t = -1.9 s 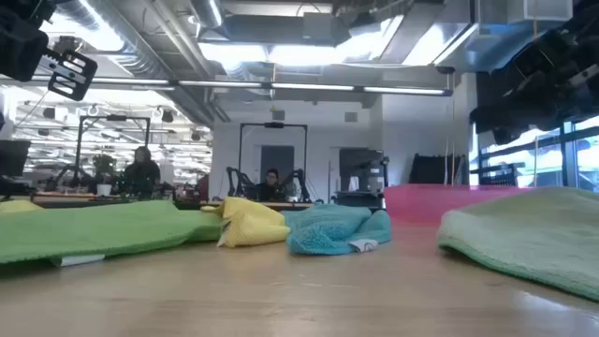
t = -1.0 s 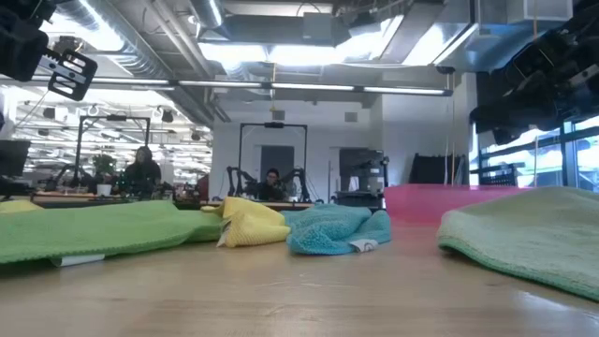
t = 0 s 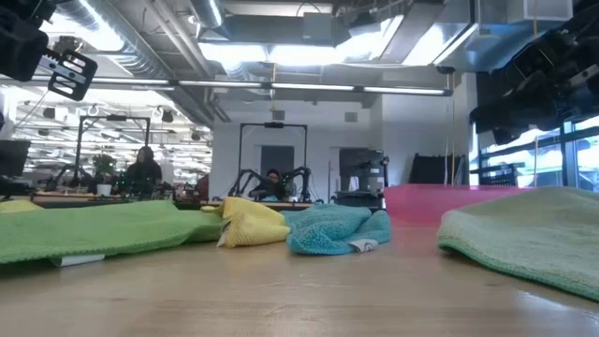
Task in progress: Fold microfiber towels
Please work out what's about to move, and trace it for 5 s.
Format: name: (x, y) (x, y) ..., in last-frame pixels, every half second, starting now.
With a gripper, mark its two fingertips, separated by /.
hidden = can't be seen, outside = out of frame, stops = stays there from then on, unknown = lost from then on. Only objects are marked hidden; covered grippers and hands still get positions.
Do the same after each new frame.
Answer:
robot's left gripper: (4, 43)/(4, 43) (4, 43)/(4, 43) (34, 54)/(34, 54) (95, 51)/(95, 51) outside outside outside outside outside outside outside
robot's right gripper: (474, 115)/(472, 117) (469, 115)/(467, 115) (455, 59)/(454, 62) outside outside outside (405, 48)/(407, 52) (559, 49)/(554, 86) outside outside outside

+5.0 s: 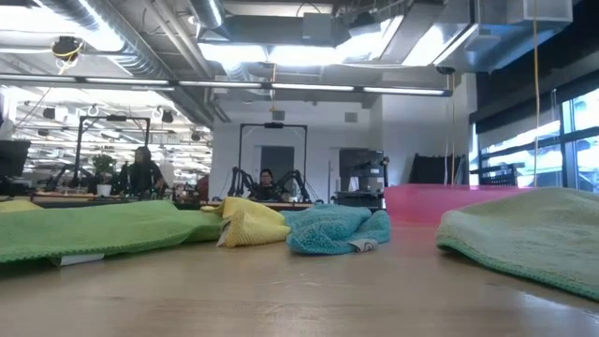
pale green microfiber towel: (536, 238) (529, 237) (449, 213) (471, 227) (471, 227) (471, 227) (480, 205) (476, 187) (456, 171) (447, 144) (444, 141)
robot's right gripper: outside outside (410, 183)/(409, 183) (409, 117)/(417, 129) (473, 203)/(484, 203) (521, 234)/(528, 231) (501, 153)/(501, 153) (457, 98)/(457, 99) (435, 54)/(435, 54) outside outside

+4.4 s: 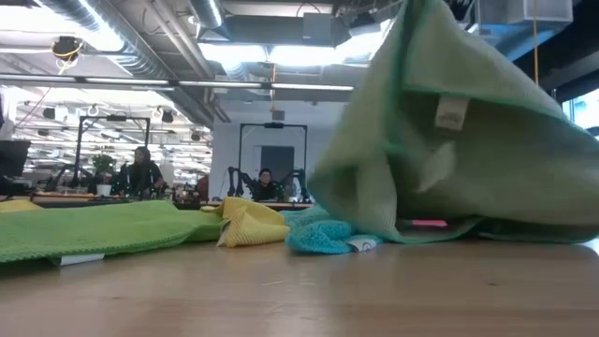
pale green microfiber towel: (447, 145) (445, 142) (442, 139) (439, 136) (445, 137) (452, 138) (442, 140) (371, 148) (346, 177) (335, 204) (335, 204)
bright green microfiber towel: (96, 230) (96, 230) (96, 230) (96, 230) (65, 218) (34, 205) (11, 196) (19, 204) stops
yellow microfiber towel: (249, 224) (249, 224) (249, 224) (249, 224) (173, 206) (98, 189) (42, 177) (63, 184) stops
teal microfiber towel: (334, 230) (334, 230) (334, 230) (333, 229) (250, 222) (167, 214) (104, 208) (118, 212) stops
robot's left gripper: outside outside outside (318, 39)/(318, 39) (321, 194)/(321, 194) (131, 211)/(131, 212) (49, 170)/(49, 170) (188, 64)/(188, 64) (230, 12)/(230, 12) (217, 14)/(217, 14) (212, 3)/(212, 3)
robot's right gripper: outside outside outside outside outside outside outside (338, 5)/(338, 5) (363, 78)/(366, 81) (377, 88)/(377, 100) (359, 145)/(347, 142)

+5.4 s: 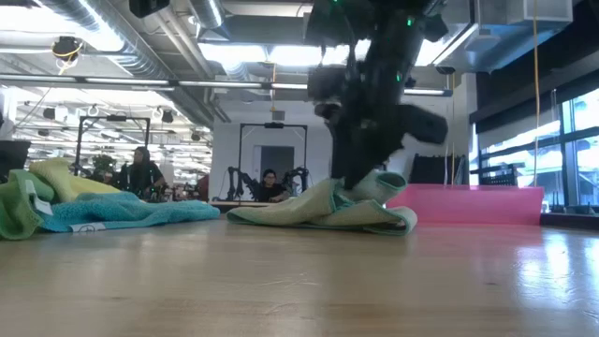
pale green microfiber towel: (335, 206) (337, 168) (340, 129) (358, 145) (375, 162) (393, 178) (390, 190) (348, 208) (343, 228) stops
robot's right gripper: (348, 192)/(336, 185) (317, 156)/(316, 156) outside outside outside outside outside (276, 103)/(279, 106) (319, 127)/(329, 140) (332, 108)/(327, 120) (380, 128)/(376, 138)

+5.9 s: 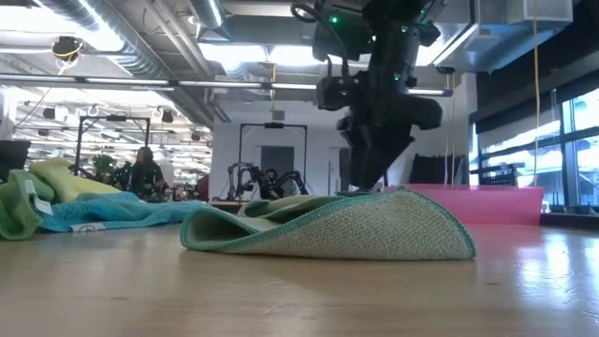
pale green microfiber towel: (343, 228) (343, 228) (343, 228) (343, 227) (353, 221) (382, 224) (382, 224) (388, 225) (419, 230) (449, 235) (468, 239)
robot's right gripper: (365, 189)/(354, 186) (366, 207)/(359, 204) (371, 218)/(364, 216) (378, 209)/(378, 209) (399, 191)/(399, 190) (402, 170)/(403, 169) (424, 126)/(426, 142) (457, 196)/(460, 203) (483, 254)/(483, 260) outside (541, 125)/(532, 137)

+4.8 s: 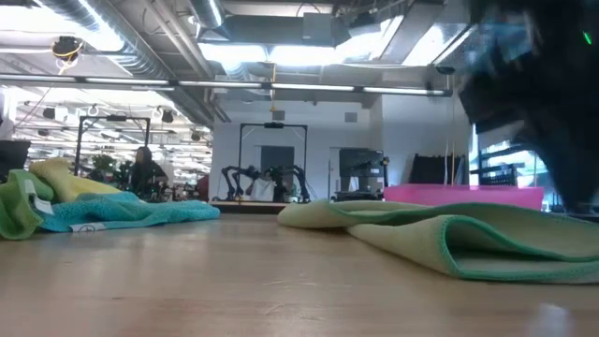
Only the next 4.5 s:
pale green microfiber towel: (468, 239) (468, 239) (468, 239) (468, 239) (468, 239) (468, 239) (448, 241) (408, 247) (339, 259) (302, 258)
robot's left gripper: outside outside (352, 90)/(335, 86) (339, 184)/(315, 190) (343, 209)/(322, 218) (332, 213)/(331, 214) (274, 204)/(274, 204) (225, 202)/(225, 202) (191, 214)/(191, 214) (223, 197)/(220, 196)
robot's right gripper: (595, 202)/(578, 206) (541, 84)/(539, 98) (527, 39)/(528, 57) (503, 47)/(506, 63) (504, 53)/(508, 69) (514, 107)/(520, 118) (523, 192)/(532, 204) (557, 237)/(566, 246) (573, 241)/(582, 250) (480, 175)/(486, 185)

